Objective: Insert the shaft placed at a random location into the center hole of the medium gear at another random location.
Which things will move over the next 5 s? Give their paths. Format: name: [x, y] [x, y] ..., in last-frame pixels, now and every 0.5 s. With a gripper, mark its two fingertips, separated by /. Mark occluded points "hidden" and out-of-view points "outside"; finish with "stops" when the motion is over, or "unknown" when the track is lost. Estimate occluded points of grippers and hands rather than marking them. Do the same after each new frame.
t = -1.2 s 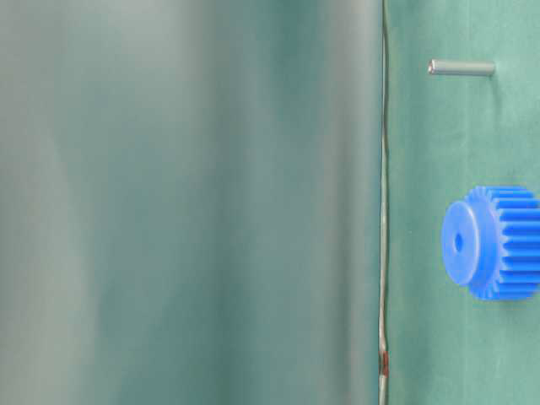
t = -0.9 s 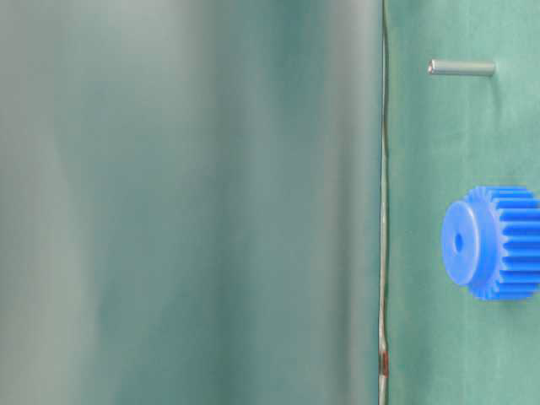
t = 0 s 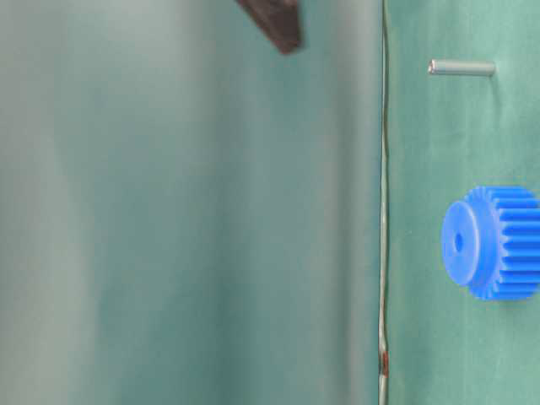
silver metal shaft: [462, 68] [462, 68] [462, 68] [431, 72] [400, 76] [369, 80] [370, 156] [373, 234] [391, 240] [424, 240] [429, 242]
black robot gripper: [290, 51]/[283, 42] [405, 74]/[384, 68] [448, 78]/[425, 68] [416, 80]/[399, 72] [382, 83]/[372, 76] [349, 86]/[346, 80] [348, 162]/[346, 156] [348, 241]/[346, 234] [365, 246]/[362, 240] [400, 250]/[397, 242] [404, 251]/[401, 244]

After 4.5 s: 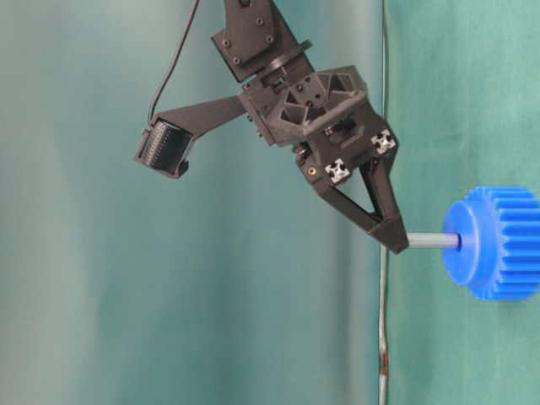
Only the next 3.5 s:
silver metal shaft: [426, 240] [429, 242] [434, 243] [457, 244] [479, 245] stops
black robot gripper: [402, 250]/[399, 242] [404, 251]/[401, 244] [410, 253]/[406, 245] [432, 254]/[429, 246] [454, 255]/[451, 247] [455, 256]/[449, 247] [438, 262]/[423, 248] [328, 237]/[313, 221]

